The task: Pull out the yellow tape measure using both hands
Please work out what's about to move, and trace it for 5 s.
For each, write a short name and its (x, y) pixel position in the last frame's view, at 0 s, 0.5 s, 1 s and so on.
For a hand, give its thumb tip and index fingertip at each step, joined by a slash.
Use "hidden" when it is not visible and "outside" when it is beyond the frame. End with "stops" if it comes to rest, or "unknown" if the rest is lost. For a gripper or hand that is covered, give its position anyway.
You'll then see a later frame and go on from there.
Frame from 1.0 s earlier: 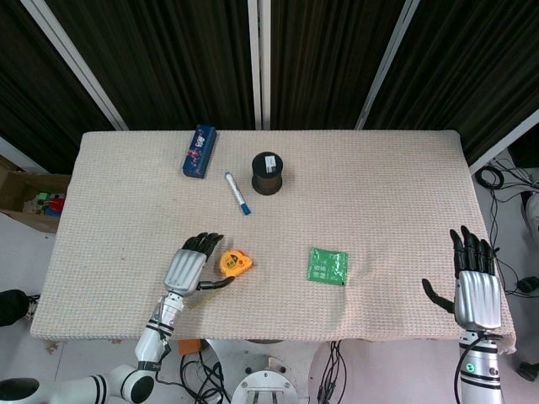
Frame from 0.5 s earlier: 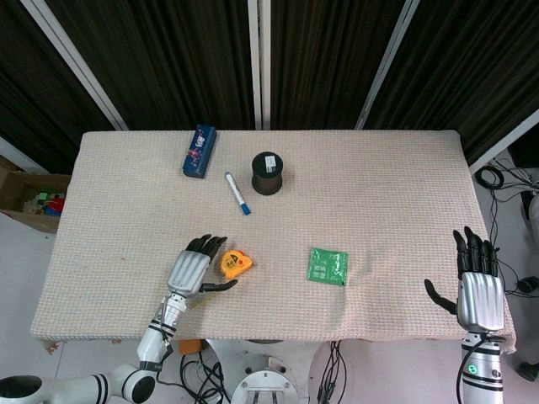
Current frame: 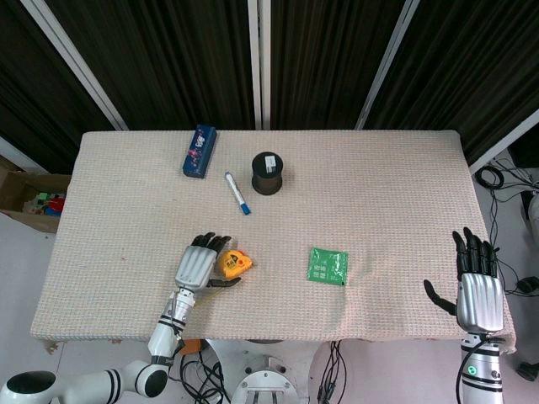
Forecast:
yellow tape measure: (235, 263) (235, 263) (233, 260) (233, 259) (232, 257) (236, 247) (250, 235) (259, 231) (262, 231) stops
left robot hand: (240, 279)/(230, 238) (239, 278)/(229, 239) (235, 274)/(228, 240) (236, 273)/(234, 240) (234, 271)/(235, 241) (239, 261)/(236, 230) (256, 250)/(246, 218) (266, 245)/(255, 213) (270, 245)/(258, 213) stops
right robot hand: (425, 281)/(454, 232) (424, 282)/(453, 233) (426, 283)/(455, 234) (426, 284)/(455, 236) (426, 284)/(454, 236) (416, 280)/(442, 231) (356, 264)/(365, 215) (300, 251)/(300, 215) (280, 243)/(282, 221) (272, 241)/(275, 221) (273, 239)/(277, 222)

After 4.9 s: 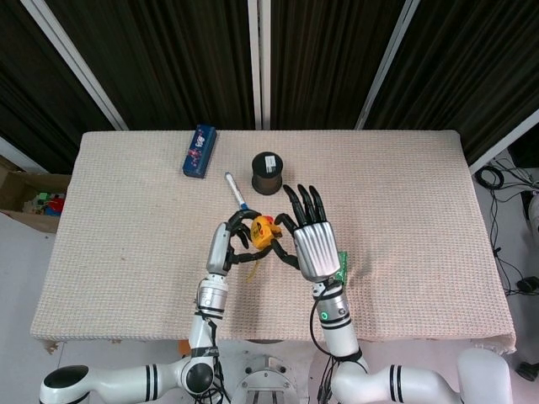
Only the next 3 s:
yellow tape measure: (264, 231) (263, 231) (262, 231) (260, 231) (255, 231) (237, 232) (213, 233)
left robot hand: (271, 247)/(261, 214) (270, 246)/(259, 214) (270, 246)/(259, 214) (269, 246)/(257, 214) (263, 245)/(251, 214) (243, 247)/(235, 214) (216, 248)/(211, 216)
right robot hand: (273, 240)/(276, 222) (275, 237)/(278, 223) (278, 231)/(277, 224) (279, 228)/(276, 225) (290, 222)/(287, 219) (340, 204)/(337, 200) (384, 200)/(382, 194)

